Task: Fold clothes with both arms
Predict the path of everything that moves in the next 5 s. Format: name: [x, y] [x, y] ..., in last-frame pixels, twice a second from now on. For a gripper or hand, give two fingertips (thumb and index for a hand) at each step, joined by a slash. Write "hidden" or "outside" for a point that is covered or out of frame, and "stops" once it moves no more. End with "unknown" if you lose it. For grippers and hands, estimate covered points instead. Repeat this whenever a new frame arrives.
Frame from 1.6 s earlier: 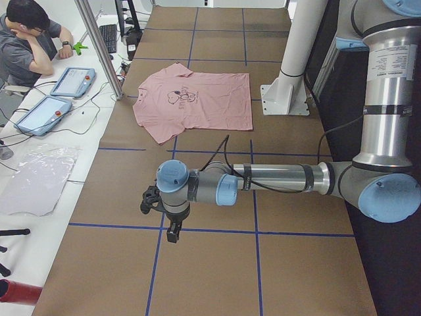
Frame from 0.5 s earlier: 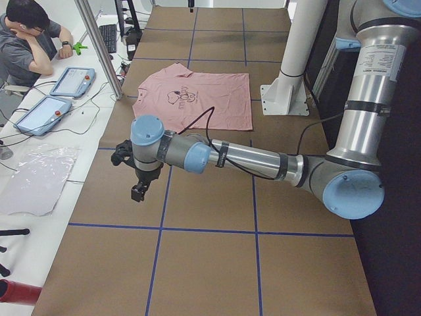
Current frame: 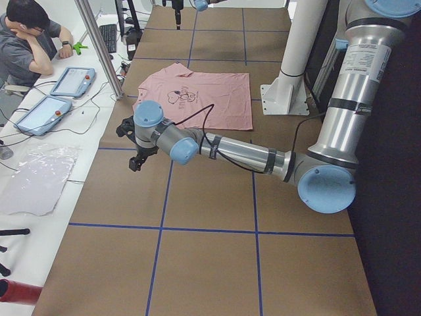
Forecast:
robot's left gripper: [139, 168]/[154, 153] [141, 163]/[155, 149] [142, 159]/[154, 144] [141, 158]/[154, 143] [142, 158]/[154, 143] [142, 158]/[154, 143] [142, 158]/[154, 143] [142, 159]/[155, 144] [142, 161]/[155, 146] [142, 162]/[154, 147] [147, 154]/[157, 139]
robot's right gripper: [178, 31]/[177, 26] [176, 53]/[176, 48] [176, 64]/[176, 57] [176, 65]/[177, 59] [176, 66]/[176, 60] [176, 65]/[176, 64] [172, 64]/[172, 64] [168, 66]/[168, 66] [165, 76]/[165, 76] [164, 80]/[164, 80] [171, 84]/[172, 78]

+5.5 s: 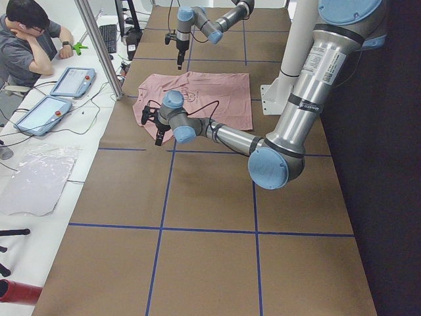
robot's left gripper: [157, 144]/[161, 129] [159, 145]/[161, 132] [159, 148]/[161, 135] [158, 147]/[160, 136] [159, 141]/[159, 140] [163, 121]/[164, 121] [166, 104]/[166, 103] [166, 103]/[166, 103] [167, 99]/[167, 99] [170, 97]/[168, 86] [182, 98]/[179, 84]
robot's right gripper: [179, 70]/[181, 63] [185, 56]/[186, 49] [186, 54]/[187, 47] [186, 54]/[187, 47] [186, 55]/[187, 48] [187, 55]/[188, 49] [187, 55]/[188, 48] [188, 54]/[189, 48] [188, 55]/[189, 48] [189, 55]/[190, 48] [207, 58]/[208, 51]

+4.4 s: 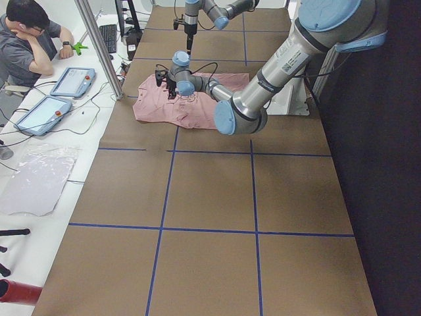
robot's left gripper: [169, 99]/[168, 90] [178, 97]/[176, 83] [192, 102]/[190, 89] [203, 106]/[202, 93] [204, 108]/[203, 94] [204, 109]/[203, 95] [204, 109]/[203, 96] [206, 110]/[204, 96] [219, 121]/[217, 108] [241, 128]/[237, 116] [249, 132]/[244, 121]
robot's right gripper: [188, 55]/[190, 48] [202, 56]/[202, 50] [223, 65]/[225, 58] [242, 73]/[243, 66] [245, 76]/[246, 69] [246, 77]/[247, 70] [246, 78]/[246, 74] [245, 76]/[245, 75] [245, 74]/[245, 73] stops

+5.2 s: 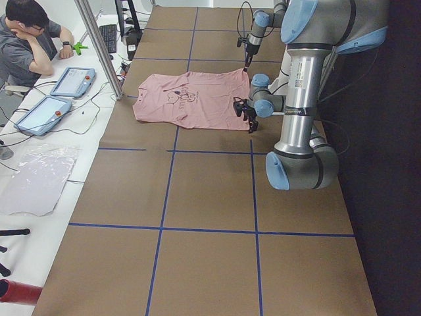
pink T-shirt: [193, 100] [193, 100] [193, 99] [201, 98] [211, 97] [209, 98] [207, 99] [204, 99] [202, 100] [199, 100] [197, 101]
robot's left gripper: [250, 133]/[245, 121] [248, 131]/[246, 125] [247, 126]/[247, 126] [252, 113]/[252, 113] [267, 103]/[267, 103] [275, 98]/[275, 98] [257, 96]/[256, 95] [229, 99]/[229, 98] [206, 103]/[206, 103] [181, 119]/[181, 118] [175, 123]/[175, 123]
robot's right gripper: [244, 72]/[244, 71] [244, 71]/[244, 71] [243, 70]/[243, 70] [246, 65]/[246, 65] [262, 56]/[262, 56] [270, 52]/[270, 52] [250, 51]/[250, 51] [220, 52]/[220, 52] [195, 54]/[195, 54] [181, 61]/[181, 61] [175, 68]/[175, 68]

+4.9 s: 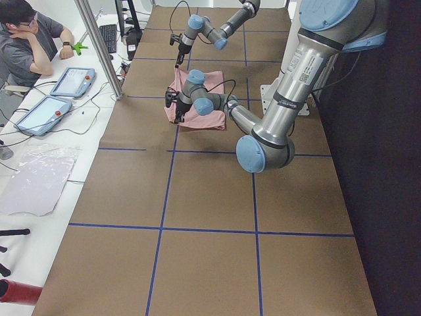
pink T-shirt: [197, 101] [197, 101] [197, 101] [197, 101] [197, 101] [197, 101] [197, 101] [197, 101] [200, 100] [210, 96] [221, 91]
robot's left gripper: [176, 123]/[176, 123] [175, 122]/[175, 122] [175, 122]/[175, 116] [177, 116]/[176, 103] [181, 110]/[180, 96] [186, 108]/[185, 94] [188, 106]/[186, 93] [188, 106]/[187, 93] stops
robot's right gripper: [176, 67]/[176, 67] [173, 68]/[173, 68] [174, 70]/[174, 65] [183, 69]/[185, 64] [203, 70]/[206, 64] [213, 75]/[216, 68] [216, 76]/[219, 70] [218, 77]/[220, 72] [220, 75]/[220, 74] [222, 74]/[222, 74] [247, 72]/[247, 72]

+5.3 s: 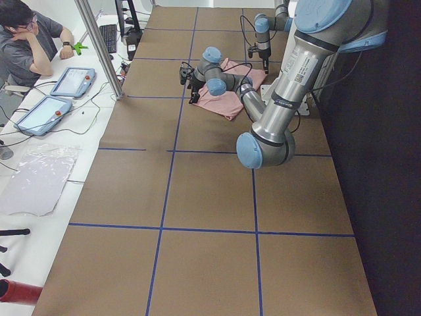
pink T-shirt: [228, 88] [230, 88] [232, 88] [232, 88] [232, 88] [232, 88] [231, 88] [230, 87] [224, 90] [217, 93] [210, 96]
hand on the left: [18, 35]/[12, 38] [18, 35]/[12, 39] [18, 35]/[12, 39] [18, 35]/[12, 39] [18, 35]/[12, 39] [18, 35]/[12, 38] [18, 33]/[11, 34] [18, 31]/[11, 31] stops
robot's left gripper: [190, 103]/[188, 90] [192, 103]/[191, 90] [212, 112]/[208, 100] [232, 117]/[226, 106] [237, 119]/[229, 108] [237, 120]/[230, 111] [235, 120]/[231, 113] [231, 116]/[231, 116] [216, 116]/[215, 116] [191, 113]/[191, 113] [171, 109]/[171, 108]
robot's right gripper: [266, 74]/[266, 74] [271, 74]/[272, 71] [249, 69]/[252, 64] [233, 61]/[237, 58] [231, 60]/[236, 57] [231, 60]/[236, 57] [231, 60]/[235, 57] [231, 59]/[235, 57] [230, 59]/[235, 56] stops

